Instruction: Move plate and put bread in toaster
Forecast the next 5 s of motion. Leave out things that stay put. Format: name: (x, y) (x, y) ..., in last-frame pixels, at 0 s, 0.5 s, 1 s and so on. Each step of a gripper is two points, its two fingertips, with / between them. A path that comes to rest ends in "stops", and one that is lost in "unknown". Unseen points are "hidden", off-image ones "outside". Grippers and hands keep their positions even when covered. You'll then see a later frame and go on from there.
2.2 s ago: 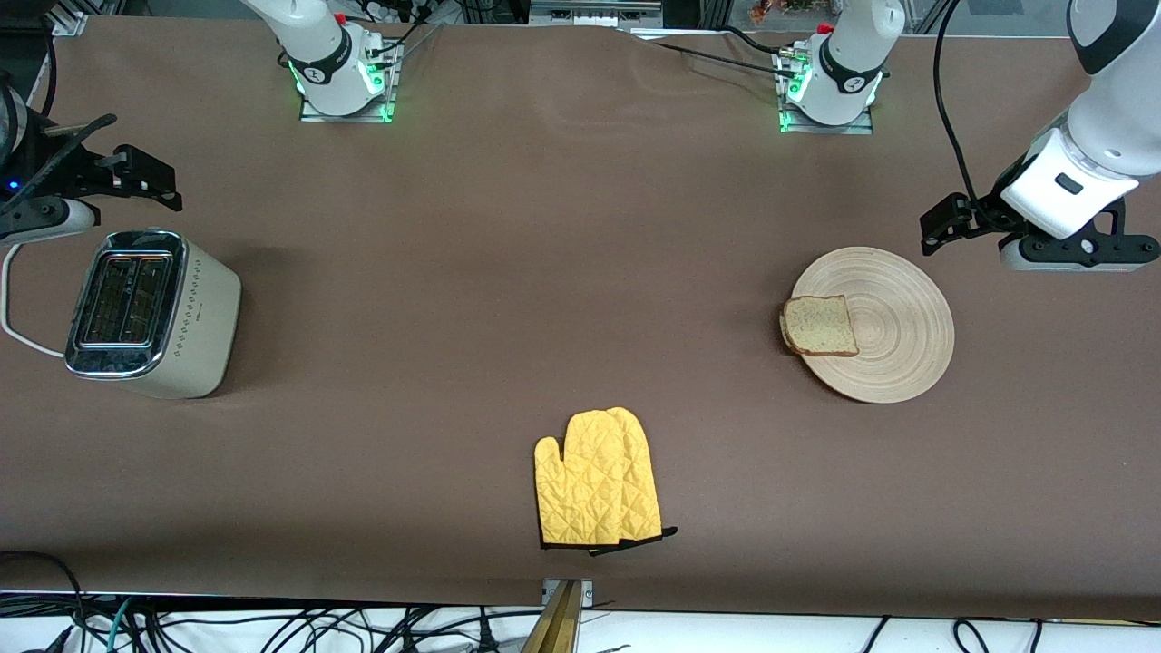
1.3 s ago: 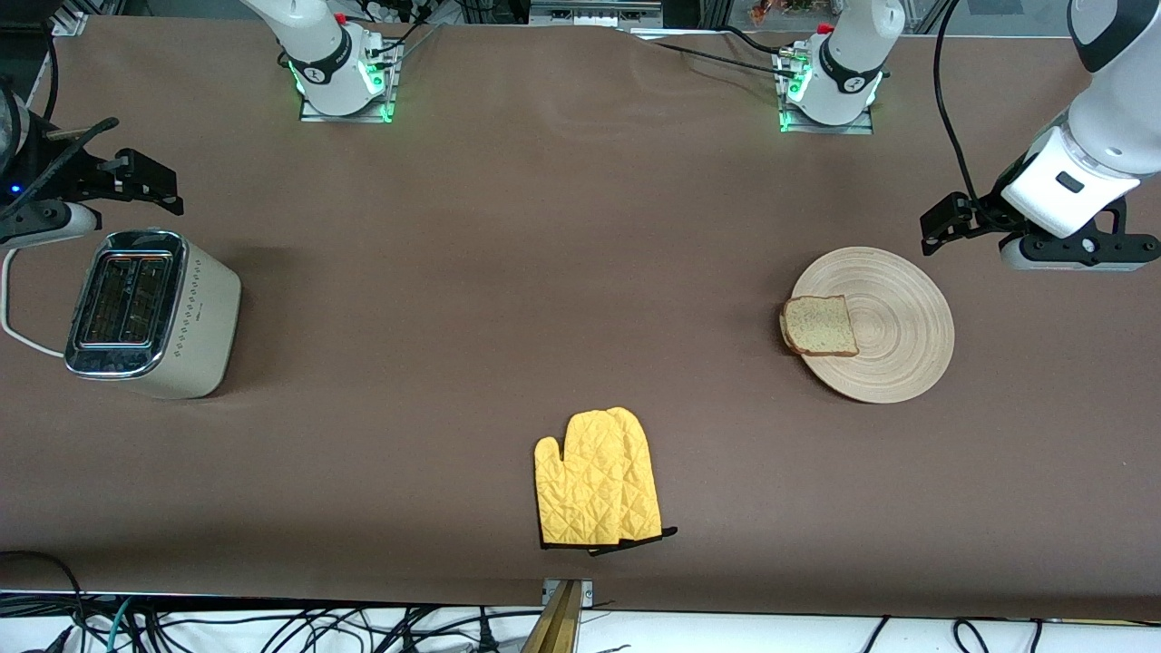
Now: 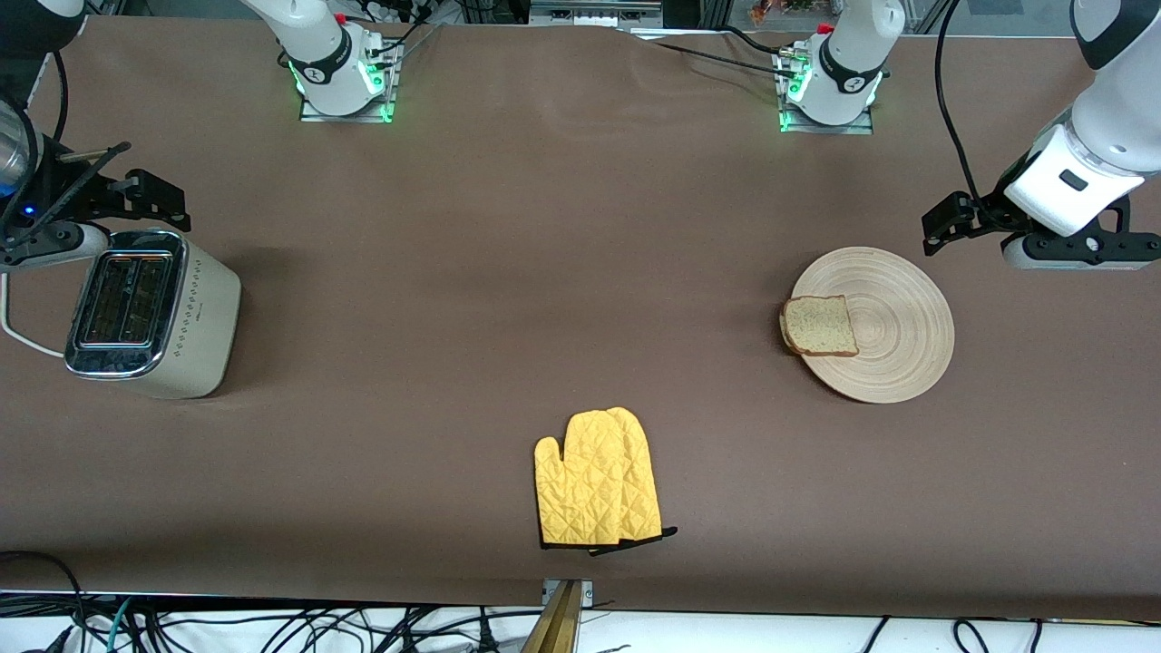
round wooden plate: (871, 325) (871, 325) (871, 325) (871, 325) (871, 325) (871, 325) (871, 325) (870, 324) (860, 321) (851, 319) (788, 312)
slice of bread: (818, 326) (818, 326) (818, 326) (818, 326) (818, 326) (818, 326) (818, 326) (817, 326) (807, 326) (797, 325) (728, 311)
robot's left gripper: (929, 248)/(1000, 249) (929, 248)/(1000, 249) (933, 264)/(1000, 263) (971, 279)/(1024, 280) (996, 296)/(1020, 305) (962, 309)/(965, 323) (956, 318)/(957, 331) (930, 327)/(930, 333) (922, 331)/(922, 332) (915, 327)/(914, 328) (840, 333)/(840, 335)

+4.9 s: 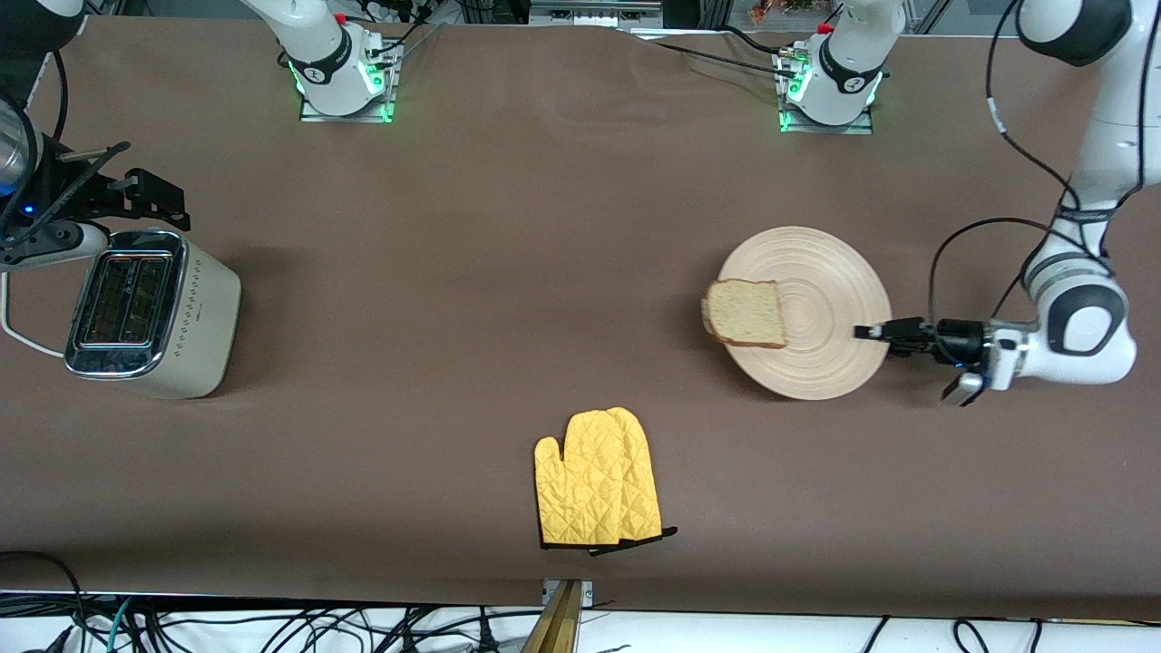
round wooden plate: (804, 312) (689, 310) (621, 321) (602, 320) stops
slice of bread: (744, 312) (628, 302) (563, 319) (547, 321) stops
robot's left gripper: (855, 332)/(855, 333) (736, 335)/(736, 337) (667, 340)/(668, 342) (649, 337)/(650, 338) (664, 339)/(673, 351) (760, 334)/(778, 356) (829, 324)/(860, 349) (898, 307)/(955, 339) (932, 269)/(1009, 281) (924, 254)/(999, 261) (923, 232)/(997, 239)
robot's right gripper: (110, 238)/(183, 224) (111, 238)/(183, 224) (110, 237)/(183, 224) (109, 237)/(182, 224) (110, 238)/(183, 225) (175, 255)/(238, 240) (324, 300)/(374, 292) (418, 316)/(460, 314) (466, 314)/(506, 312) (483, 315)/(521, 316) (494, 315)/(527, 317)

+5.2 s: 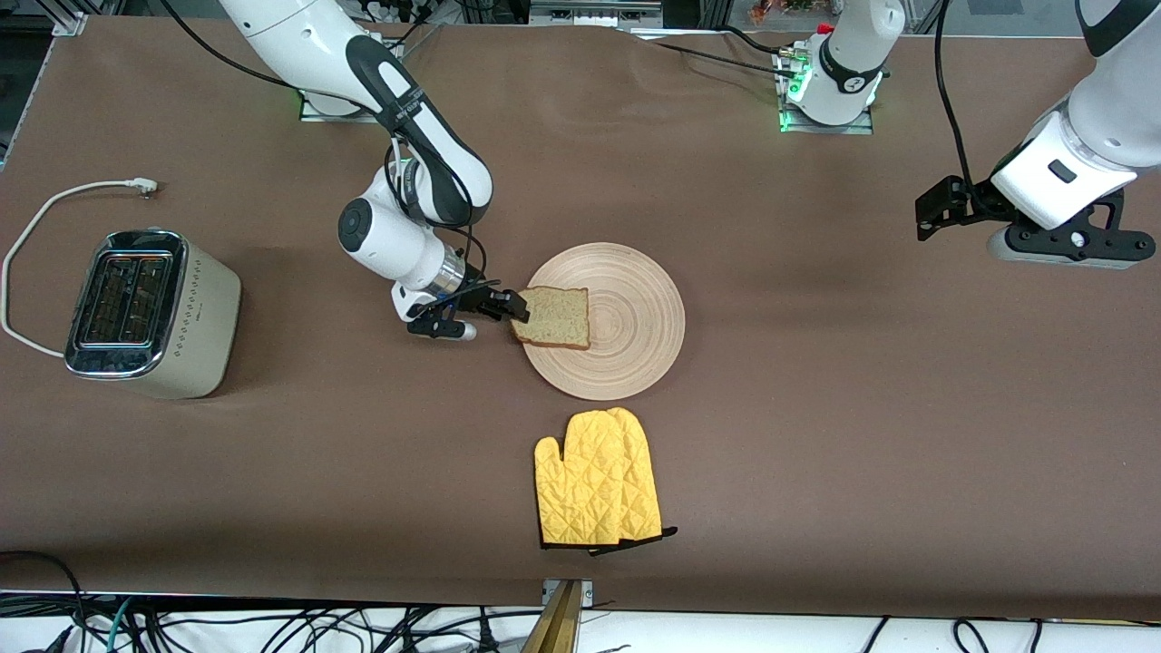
slice of bread: (551, 317) (551, 317) (532, 314) (508, 310) (454, 302) (319, 286) (185, 270) (98, 262) (90, 275) (96, 292) (103, 305)
robot's right gripper: (498, 316)/(526, 318) (512, 318)/(524, 318) (522, 318)/(525, 318) (527, 312)/(530, 312) (422, 303)/(425, 303) (245, 291)/(249, 290) (108, 274)/(114, 274) (50, 259)/(56, 259) (48, 276)/(54, 276) (57, 296)/(63, 295) (61, 309)/(68, 310)

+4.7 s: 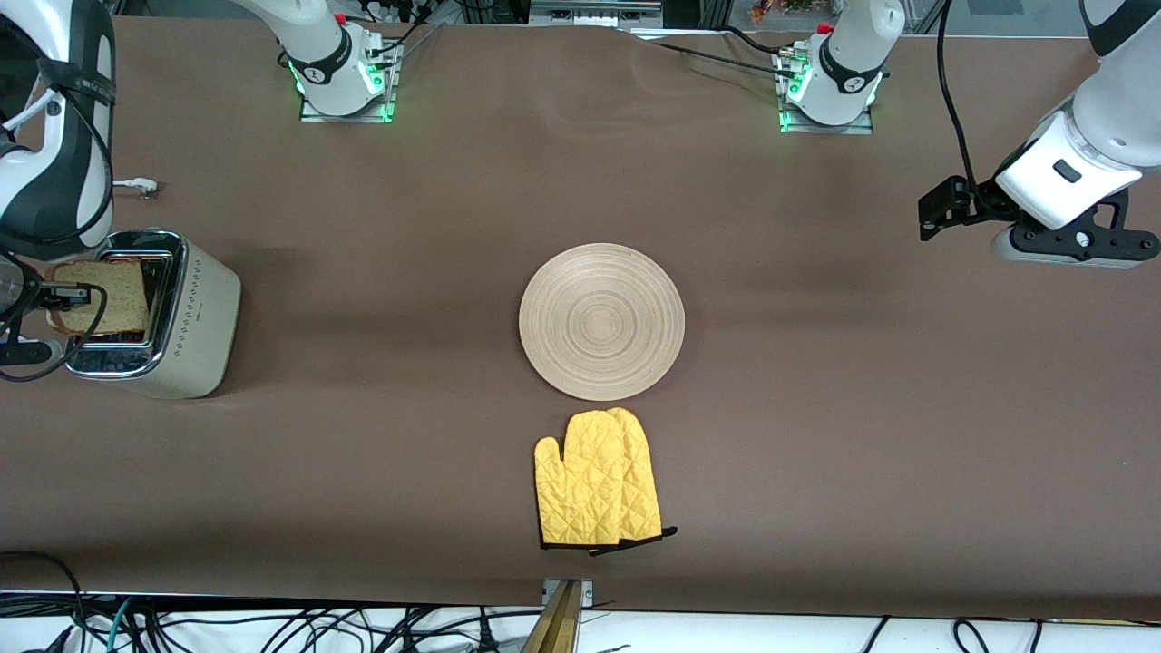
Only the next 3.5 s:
slice of bread: (98, 298) (105, 306) (118, 306) (129, 305) stops
robot's right gripper: (57, 303)/(64, 303) (63, 312)/(70, 312) (53, 313)/(90, 314) (43, 304)/(118, 309) (79, 285)/(149, 284) (111, 231)/(182, 225) (107, 193)/(175, 185) (109, 196)/(180, 188)

